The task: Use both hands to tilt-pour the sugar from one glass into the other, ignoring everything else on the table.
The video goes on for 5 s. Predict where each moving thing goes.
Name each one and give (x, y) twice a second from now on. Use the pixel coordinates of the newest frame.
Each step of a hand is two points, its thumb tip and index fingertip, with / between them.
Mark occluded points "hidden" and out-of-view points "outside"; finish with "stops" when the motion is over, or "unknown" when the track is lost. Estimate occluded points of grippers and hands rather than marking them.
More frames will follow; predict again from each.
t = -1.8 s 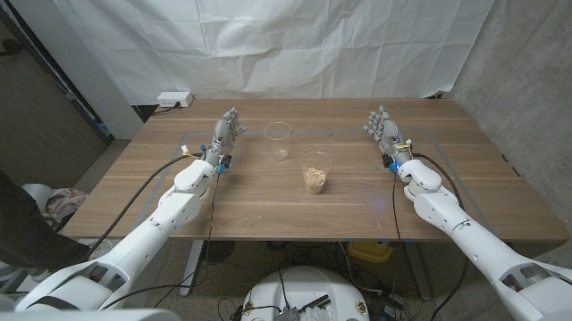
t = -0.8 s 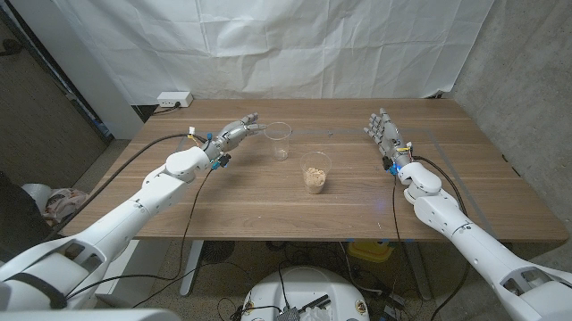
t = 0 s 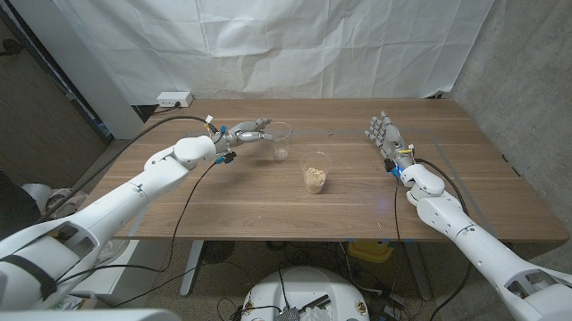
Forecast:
left robot hand: (278, 138)/(270, 119) (279, 142)/(273, 122) (281, 146)/(276, 126) (284, 149)/(279, 131) (288, 147)/(285, 128) (290, 145)/(287, 128) (290, 144)/(287, 127) (291, 143)/(288, 126) (292, 142)/(289, 126) stops
right robot hand: (366, 132)/(382, 111) (367, 133)/(384, 112) (368, 133)/(385, 112) (369, 133)/(386, 113) (370, 134)/(388, 114) (369, 138)/(385, 119) (365, 143)/(376, 128) (360, 148)/(368, 135) (348, 155)/(361, 140) (333, 167)/(354, 144) (319, 177)/(346, 150)

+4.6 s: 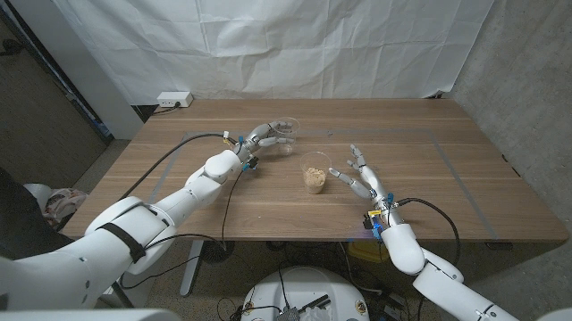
clear plastic cup: (316, 172) (316, 172) (316, 172) (316, 172) (316, 172) (312, 171) (302, 172) (297, 170) (299, 167) (311, 161) (322, 152)
light brown sugar: (315, 180) (315, 180) (315, 180) (315, 180) (315, 180) (312, 179) (305, 179) (300, 177) (302, 175) (314, 169) (324, 161)
right robot hand: (330, 169)/(352, 145) (316, 178)/(344, 151) (307, 184)/(338, 155) (304, 184)/(336, 155) (302, 181)/(335, 153) (293, 182)/(324, 152) (286, 178)/(309, 149) (282, 174)/(303, 151) (287, 171)/(305, 153) (300, 163)/(317, 146) (310, 155)/(327, 138)

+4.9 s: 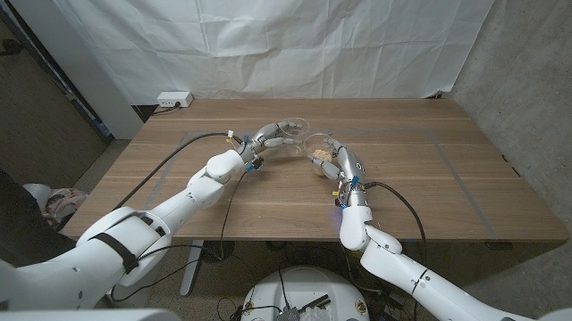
clear plastic cup: (320, 153) (328, 146) (331, 138) (329, 133) (330, 129) (330, 126) (330, 122) (330, 119) (329, 119) (328, 117) (330, 114)
light brown sugar: (323, 162) (330, 153) (335, 145) (334, 140) (336, 136) (337, 132) (337, 128) (337, 125) (336, 123) (335, 121) (336, 117)
left robot hand: (301, 142)/(300, 125) (304, 148)/(303, 130) (304, 151)/(303, 133) (305, 150)/(304, 132) (308, 148)/(308, 131) (310, 147)/(310, 129) stops
right robot hand: (308, 156)/(325, 139) (316, 150)/(335, 132) (320, 144)/(338, 123) (319, 141)/(334, 117) (318, 139)/(332, 113) (318, 136)/(331, 110) (319, 134)/(329, 107) (320, 132)/(327, 104) (319, 131)/(324, 103) (320, 129)/(322, 101) (322, 126)/(323, 98)

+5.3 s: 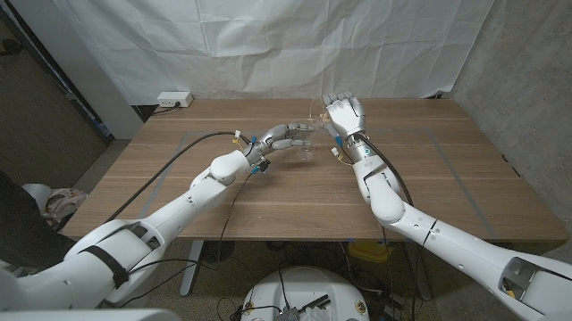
clear plastic cup: (306, 138) (306, 138) (307, 136) (307, 133) (306, 132) (306, 131) (306, 130) stops
light brown sugar: (338, 115) (339, 112) (339, 111) (338, 111) (337, 110) (336, 109) (335, 107) (337, 105) (336, 104) (331, 106) (325, 109)
right robot hand: (324, 124)/(324, 95) (326, 121)/(326, 93) (326, 121)/(326, 92) (325, 123)/(324, 96) (324, 123)/(322, 96) (323, 122)/(320, 95) (323, 120)/(318, 94) (324, 119)/(319, 93) (324, 119)/(318, 93) (321, 120)/(313, 95) (319, 120)/(312, 96)

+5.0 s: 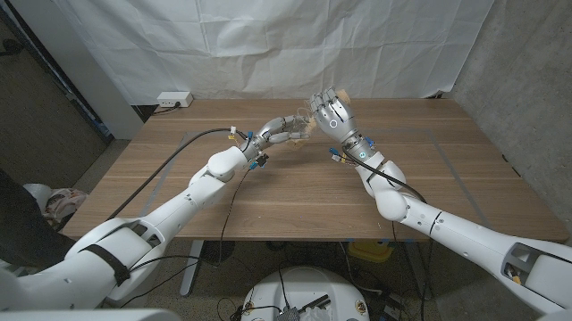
light brown sugar: (325, 109) (323, 110) (318, 114) (314, 117) (308, 121) (304, 124) (303, 124) (303, 125) (302, 127) (301, 128) (298, 132)
right robot hand: (319, 120)/(312, 96) (318, 120)/(311, 97) (317, 120)/(311, 97) (317, 120)/(311, 97) (317, 119)/(311, 96) (317, 118)/(311, 95) (317, 116)/(311, 92) (316, 114)/(312, 88) (316, 112)/(315, 84) (316, 110)/(319, 79) (316, 107)/(329, 80)

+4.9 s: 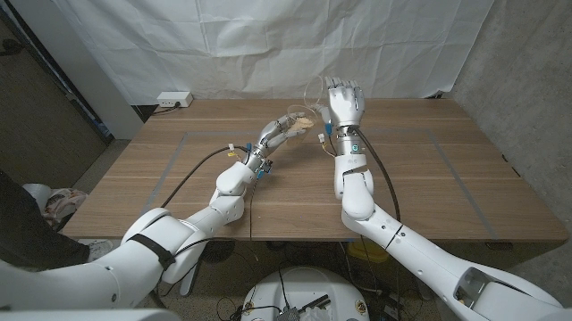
clear plastic cup: (299, 127) (293, 131) (286, 134) (276, 135) (267, 134) (262, 135) (260, 141) (259, 148) (259, 152) stops
clear plastic cup: (327, 96) (328, 103) (329, 109) (331, 115) (331, 114) (331, 111) (331, 107) (331, 104) (332, 101) stops
light brown sugar: (299, 131) (292, 136) (286, 139) (277, 141) (269, 140) (265, 141) (263, 147) (261, 154) (261, 158) stops
left robot hand: (305, 130)/(299, 114) (300, 134)/(294, 117) (294, 138)/(287, 121) (284, 138)/(277, 123) (276, 135)/(267, 121) (272, 134)/(262, 122) (270, 139)/(260, 128) (268, 145)/(259, 135) (268, 150)/(258, 139) stops
right robot hand: (316, 107)/(328, 78) (316, 109)/(335, 88) (317, 110)/(340, 97) (319, 109)/(339, 103) (320, 108)/(339, 102) (320, 105)/(339, 100) (320, 101)/(339, 96) (320, 98)/(338, 92) (321, 96)/(339, 90) (322, 94)/(342, 87) (324, 93)/(344, 86)

